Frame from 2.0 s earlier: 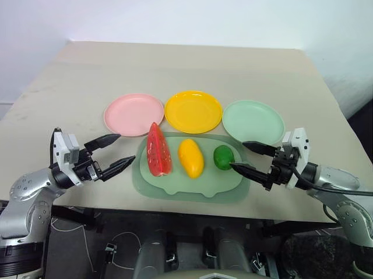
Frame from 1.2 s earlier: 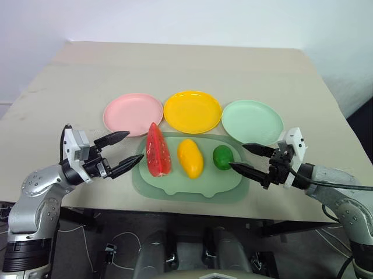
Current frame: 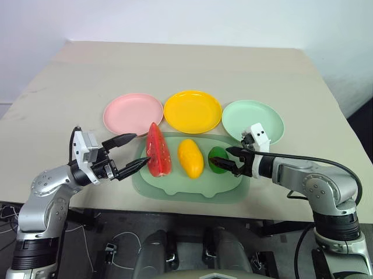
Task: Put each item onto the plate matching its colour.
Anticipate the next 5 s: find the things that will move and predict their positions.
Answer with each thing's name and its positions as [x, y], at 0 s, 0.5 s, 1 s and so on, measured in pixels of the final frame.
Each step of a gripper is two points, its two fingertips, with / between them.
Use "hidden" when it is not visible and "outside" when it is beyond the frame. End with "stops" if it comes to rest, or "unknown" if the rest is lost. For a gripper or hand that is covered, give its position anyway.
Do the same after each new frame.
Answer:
green lime: [219, 160] [227, 153] [244, 127] [252, 115] [254, 113] [256, 110] [255, 110] [255, 110] hidden [248, 108] hidden
yellow mango: [190, 158] [190, 158] [189, 158] [189, 158] [189, 158] [189, 158] [186, 160] [191, 138] [193, 105] [180, 110] [181, 110]
red watermelon slice: [158, 152] [158, 152] [157, 153] [156, 153] [156, 153] [156, 153] [154, 153] [154, 153] [150, 154] stops
left gripper: [137, 135]/[151, 157] [137, 134]/[152, 156] [133, 134]/[149, 155] [127, 134]/[145, 155] [128, 133]/[144, 155] [132, 128]/[147, 150] [134, 128]/[149, 150] [133, 128]/[148, 150] [130, 129]/[147, 151] [129, 130]/[146, 150] [127, 127]/[145, 148]
right gripper: [226, 149]/[209, 159] [234, 143]/[219, 152] [249, 119]/[236, 125] [256, 107]/[240, 112] [241, 113]/[222, 121] [199, 140]/[182, 150] [194, 153]/[175, 164] [198, 133]/[181, 144] [199, 102]/[184, 109] [189, 105]/[173, 113] [199, 100]/[183, 112]

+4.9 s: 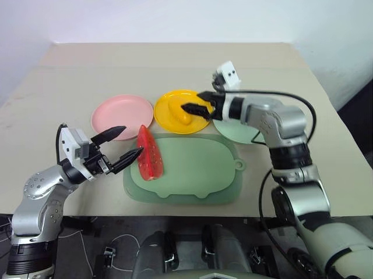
yellow mango: [180, 110] [184, 110] [189, 110] stops
red watermelon slice: [149, 155] [153, 153] [157, 152] [157, 152] [157, 153] [156, 153] [157, 153] [159, 154] [157, 149] [147, 134] [133, 105]
left gripper: [126, 127]/[143, 147] [129, 130]/[150, 149] [135, 128]/[160, 142] [132, 131]/[156, 140] [138, 133]/[161, 143] [145, 135]/[167, 145] [148, 138]/[169, 149] [149, 142]/[170, 153] [145, 145]/[163, 154] [138, 131]/[153, 138] [126, 106]/[139, 109]
right gripper: [196, 95]/[181, 106] [208, 123]/[195, 139] [215, 136]/[206, 159] [220, 137]/[210, 160] [220, 134]/[209, 156] [220, 131]/[209, 153] [222, 132]/[210, 154] [225, 135]/[213, 156] [227, 134]/[214, 154] stops

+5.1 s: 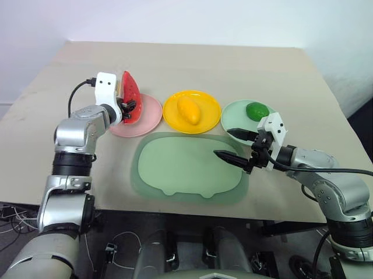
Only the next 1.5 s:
red watermelon slice: [131, 99] [144, 103] stops
left gripper: [124, 101]/[136, 102] [128, 101]/[147, 105] [126, 112]/[143, 124] [124, 124]/[140, 142]

